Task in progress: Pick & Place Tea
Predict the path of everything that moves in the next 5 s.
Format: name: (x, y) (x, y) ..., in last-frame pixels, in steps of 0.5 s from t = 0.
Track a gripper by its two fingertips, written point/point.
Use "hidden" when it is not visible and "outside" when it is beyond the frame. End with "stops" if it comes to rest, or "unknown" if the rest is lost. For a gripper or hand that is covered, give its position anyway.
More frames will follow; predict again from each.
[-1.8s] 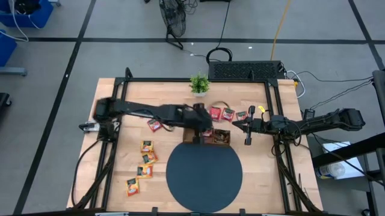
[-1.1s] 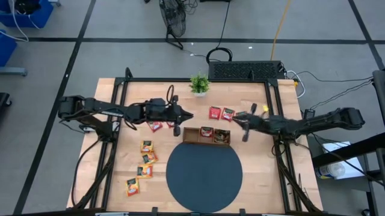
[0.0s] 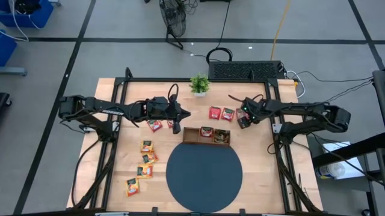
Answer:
red tea packet: (241, 114) (239, 110) (238, 110) (235, 107) (234, 106) (233, 107) (233, 107) (231, 114) (223, 120) (212, 127) (206, 131)
robot's left gripper: (191, 113)/(192, 114) (191, 113)/(191, 115) (191, 114)/(191, 115) (191, 114)/(191, 115) (191, 114)/(191, 115) (191, 114)/(191, 115) (191, 114)/(191, 115) (191, 114)/(191, 115) (193, 110)/(193, 112) (196, 103)/(199, 106) (205, 111)/(208, 114)
robot's right gripper: (244, 122)/(251, 119) (239, 119)/(246, 117) (243, 116)/(250, 115) (234, 113)/(239, 110) (232, 109)/(239, 103) (232, 114)/(240, 108) (231, 112)/(236, 107) (234, 110)/(235, 110) (222, 101)/(222, 101) (206, 113)/(206, 113) (205, 114)/(206, 113)

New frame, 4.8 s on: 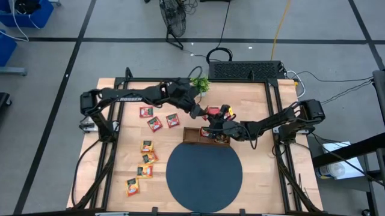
robot's left gripper: (204, 111)/(207, 114) (200, 108)/(204, 111) (201, 109)/(204, 112) (203, 115)/(203, 115) (193, 113)/(193, 113) (201, 136)/(201, 136) (205, 135)/(205, 135) (205, 133)/(205, 133) (206, 134)/(206, 134) (206, 131)/(205, 132) (207, 124)/(206, 127)
robot's right gripper: (205, 114)/(206, 113) (205, 115)/(205, 114) (205, 115)/(205, 114) (204, 116)/(205, 115) (207, 113)/(211, 108) (224, 104)/(228, 99) stops

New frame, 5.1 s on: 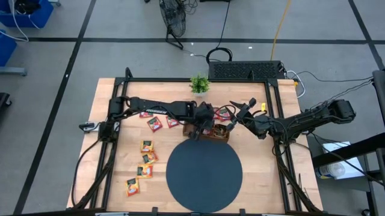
wooden compartment box: (206, 132) (206, 132) (205, 133) (204, 135) (203, 138) (203, 139) (203, 141) (201, 142) stops
robot's left gripper: (208, 123)/(206, 127) (202, 130)/(202, 130) (202, 133)/(202, 133) (200, 137)/(200, 137) (199, 143)/(199, 143) (197, 147)/(197, 147) (199, 146)/(199, 147) (198, 143)/(198, 143) (195, 149)/(195, 149) (197, 146)/(196, 146) (196, 142)/(196, 142)

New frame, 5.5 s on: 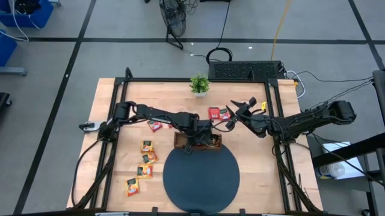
red tea packet: (224, 115) (224, 115) (224, 115) (224, 115) (224, 115) (224, 114) (223, 114) (221, 114) (215, 115) (210, 115) (206, 116)
wooden compartment box: (198, 141) (199, 137) (199, 133) (199, 132) (199, 132) (199, 131) (199, 131) (199, 131) (198, 130) (197, 130) (195, 130)
round dark blue mat: (202, 178) (202, 174) (201, 170) stops
robot's left gripper: (195, 144)/(195, 144) (197, 138)/(197, 138) (198, 130)/(198, 130) (201, 129)/(201, 130) (201, 125)/(201, 126) (202, 114)/(202, 116) (196, 107)/(196, 110) (195, 108)/(196, 111) (201, 102)/(202, 104) (203, 107)/(204, 109) (204, 111)/(205, 113)
robot's right gripper: (226, 104)/(230, 100) (226, 103)/(230, 99) (227, 104)/(231, 100) (227, 104)/(231, 100) (226, 106)/(229, 102) (226, 118)/(228, 111) (225, 122)/(226, 115) (228, 120)/(228, 119) (218, 111)/(218, 111) (202, 122)/(202, 122) (200, 121)/(200, 121)

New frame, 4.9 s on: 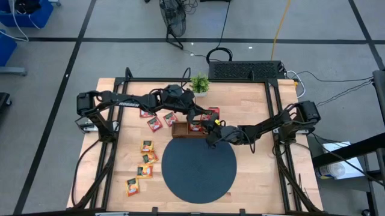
red tea packet: (206, 116) (206, 116) (207, 116) (207, 116) (201, 120) (195, 125) stops
robot's left gripper: (204, 110)/(205, 112) (204, 109)/(206, 114) (205, 111)/(206, 113) (205, 110)/(205, 110) (199, 114)/(199, 114) (192, 121)/(192, 121) stops
robot's right gripper: (200, 121)/(200, 121) (200, 121)/(200, 121) (200, 121)/(200, 121) (200, 123)/(200, 123) (215, 112)/(215, 112) (228, 107)/(228, 107) stops

